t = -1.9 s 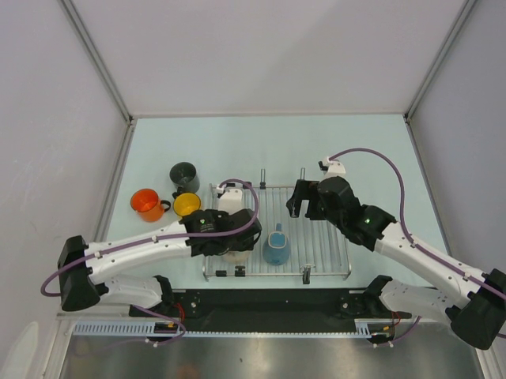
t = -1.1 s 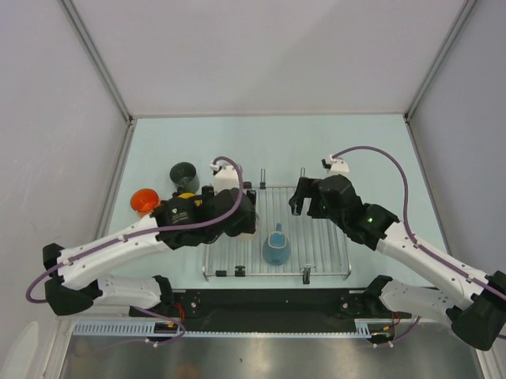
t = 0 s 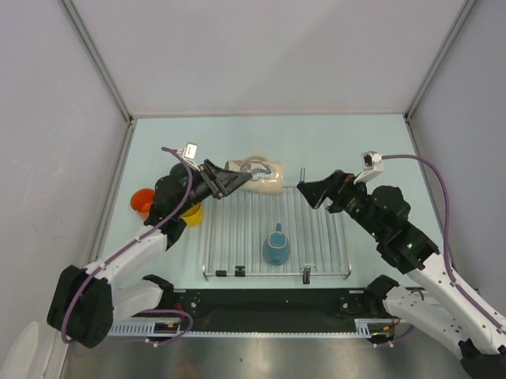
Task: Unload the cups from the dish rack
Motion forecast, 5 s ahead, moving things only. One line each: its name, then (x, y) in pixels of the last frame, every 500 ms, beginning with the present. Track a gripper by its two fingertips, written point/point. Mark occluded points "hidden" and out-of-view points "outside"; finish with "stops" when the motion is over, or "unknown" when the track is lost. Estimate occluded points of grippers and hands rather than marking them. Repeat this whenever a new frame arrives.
beige patterned mug: (255, 176) (257, 182) (260, 185) (260, 186) (283, 186) (337, 178) (372, 165) (373, 174) stops
robot's left gripper: (245, 177)/(251, 175) (251, 180)/(249, 180) (253, 183)/(250, 184) (257, 186)/(253, 187) (253, 181)/(250, 181) (222, 170)/(232, 161) (213, 195)/(228, 181) (214, 199)/(229, 185) (214, 200)/(229, 186) (214, 199)/(229, 186) (228, 197)/(250, 194)
robot's right gripper: (299, 184)/(318, 185) (284, 183)/(298, 182) (269, 184)/(279, 182) (261, 186)/(262, 186) (273, 190)/(274, 189) (336, 163)/(339, 165) (367, 160)/(370, 162) (363, 169)/(366, 171) (361, 167)/(368, 172) (358, 142)/(378, 159) (322, 151)/(348, 162)

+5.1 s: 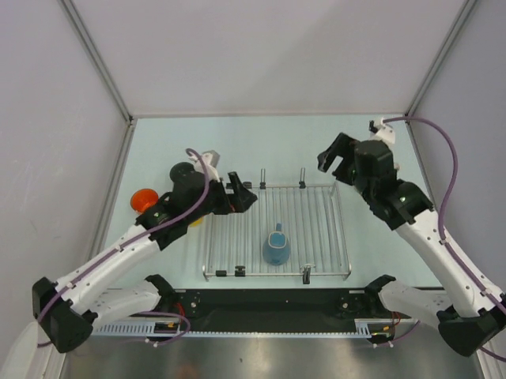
blue flower mug: (277, 247) (277, 247) (277, 247) (277, 247) (277, 247) (277, 247) (277, 247) (260, 216) (250, 191) (259, 194) (265, 197)
robot's left gripper: (232, 198)/(255, 196) (252, 227)/(280, 236) (250, 229)/(280, 236) (259, 229)/(288, 238) (267, 236)/(296, 245) (269, 242)/(295, 251) (271, 242)/(294, 250) (258, 216)/(282, 223) (233, 191)/(251, 193) (249, 190)/(256, 192) (259, 193)/(262, 195)
robot's right gripper: (320, 155)/(346, 166) (316, 177)/(344, 184) (315, 183)/(343, 190) (314, 183)/(342, 191) (315, 187)/(342, 194) (315, 188)/(342, 195) (315, 188)/(342, 196) (325, 184)/(353, 193) (311, 188)/(336, 194) (294, 193)/(313, 194) (282, 199)/(292, 195)

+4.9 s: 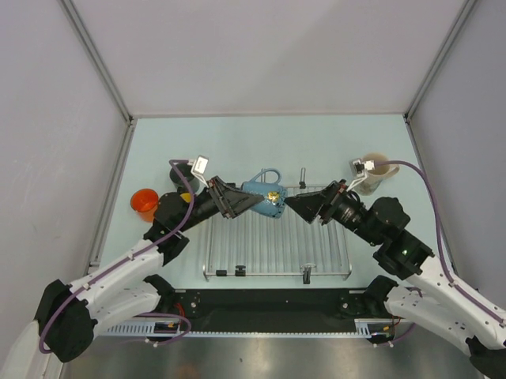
blue flower mug: (265, 197) (265, 197) (264, 197) (265, 198) (279, 200) (307, 166) hidden (374, 209) (373, 217) stops
robot's left gripper: (259, 193)/(262, 195) (260, 193)/(262, 196) (260, 196)/(261, 199) (261, 197)/(261, 200) (260, 191)/(264, 192) (248, 186)/(259, 182) (233, 197)/(249, 190) (233, 203)/(250, 196) (232, 205)/(248, 198) stops
robot's right gripper: (285, 199)/(296, 196) (269, 199)/(276, 196) (265, 192)/(267, 192) (264, 193)/(264, 193) (279, 199)/(279, 198) (299, 165)/(301, 165) (358, 178)/(360, 179) (369, 196)/(371, 197) (365, 209)/(367, 210) stops

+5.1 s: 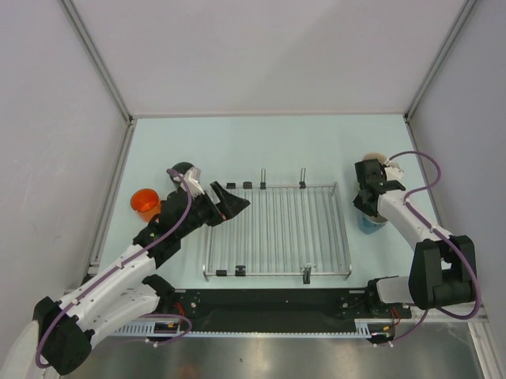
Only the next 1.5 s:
robot's right gripper: (364, 208)/(367, 210) (365, 203)/(371, 207) (344, 168)/(369, 182) (297, 210)/(328, 209)

